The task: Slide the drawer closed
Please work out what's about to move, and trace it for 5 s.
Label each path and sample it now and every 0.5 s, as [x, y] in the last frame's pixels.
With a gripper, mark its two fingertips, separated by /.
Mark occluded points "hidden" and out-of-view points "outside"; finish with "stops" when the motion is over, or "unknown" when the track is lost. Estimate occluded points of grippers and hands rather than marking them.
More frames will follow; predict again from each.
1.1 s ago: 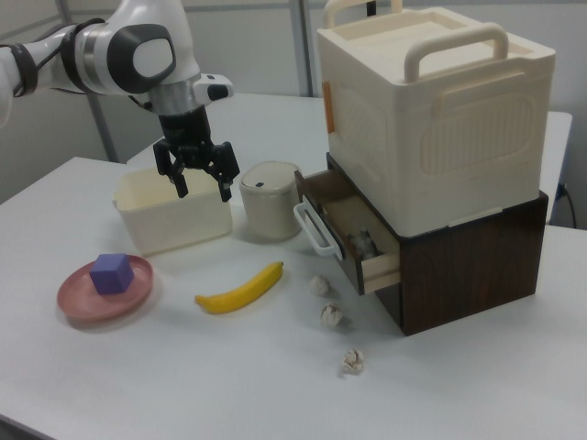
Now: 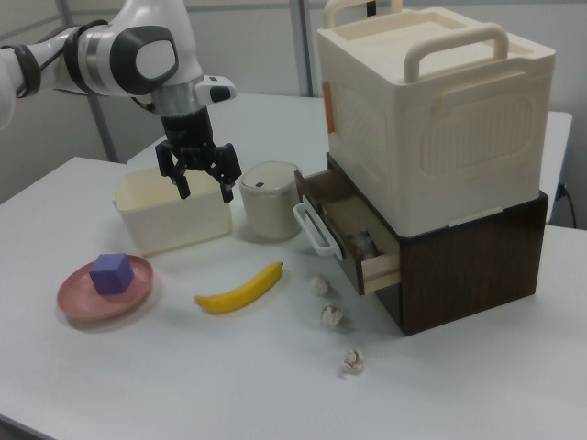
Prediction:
wooden drawer with white handle: [347, 228] [347, 228] [347, 228] [347, 228] [349, 228] [352, 227] [357, 225] [365, 222] stops
gripper: [230, 201]/[190, 198] [226, 204]/[195, 201] [216, 208]/[208, 208] [217, 217]/[214, 215] [246, 223]/[244, 221] [288, 239]/[286, 237] [321, 225]/[319, 223] [337, 216]/[336, 213] [339, 219]/[337, 217] [266, 212]/[259, 210] [249, 198]/[209, 192]

